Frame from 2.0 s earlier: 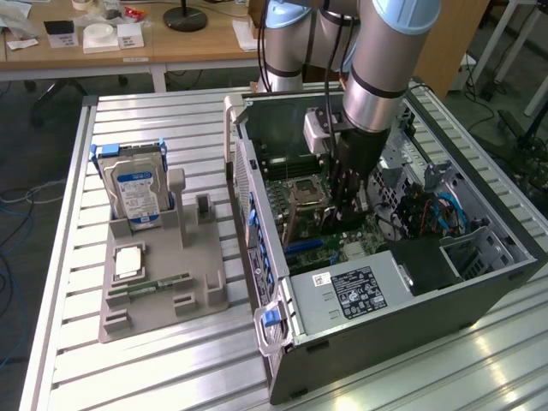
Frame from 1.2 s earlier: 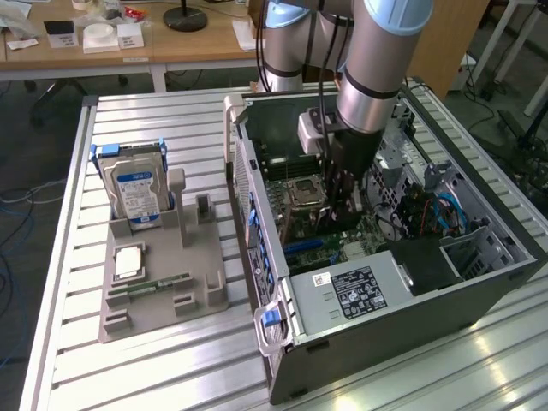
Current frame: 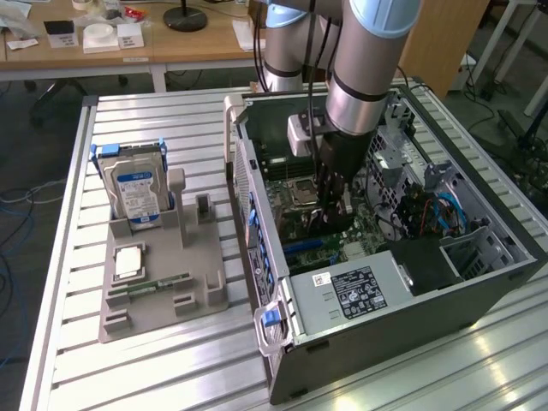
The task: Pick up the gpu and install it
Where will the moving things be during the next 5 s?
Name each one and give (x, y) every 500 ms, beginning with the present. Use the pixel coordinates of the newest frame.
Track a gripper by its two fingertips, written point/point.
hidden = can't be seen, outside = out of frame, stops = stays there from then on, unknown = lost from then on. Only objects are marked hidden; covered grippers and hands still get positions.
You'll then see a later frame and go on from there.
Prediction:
black robot gripper: (327, 222)/(325, 215) (326, 223)/(324, 216) (324, 224)/(322, 217) (323, 225)/(321, 218) (322, 226)/(320, 219) (321, 227)/(319, 220) stops

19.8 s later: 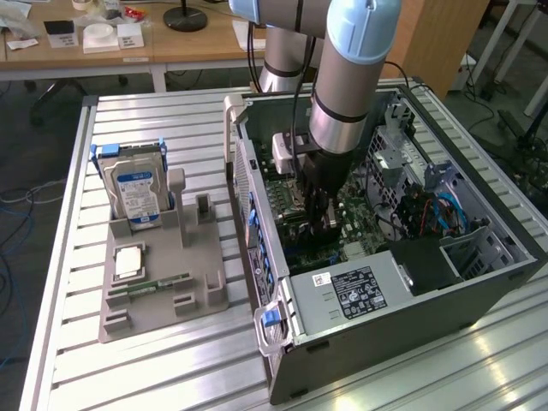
black robot gripper: (316, 233)/(314, 226) (315, 233)/(314, 226) (315, 233)/(313, 226) (316, 236)/(313, 224) (316, 240)/(312, 220) (317, 243)/(311, 217) (319, 237)/(312, 209) (320, 225)/(313, 198) (322, 218)/(315, 190) (323, 213)/(316, 186) (322, 211)/(316, 188)

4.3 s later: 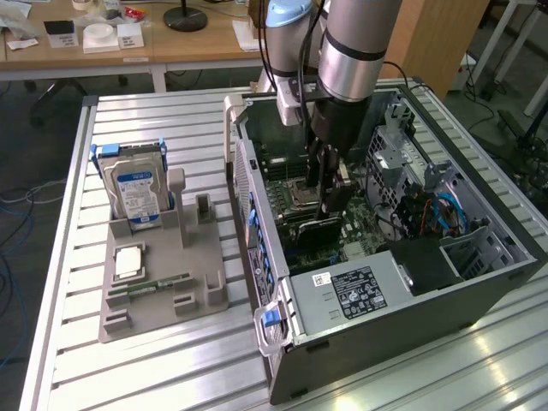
black robot gripper: (323, 213)/(316, 186) (322, 212)/(316, 187) (322, 210)/(316, 189) (322, 209)/(317, 190) (321, 207)/(317, 192) (323, 203)/(320, 195) (323, 203)/(321, 197) (322, 205)/(320, 199) (321, 206)/(319, 201) stops

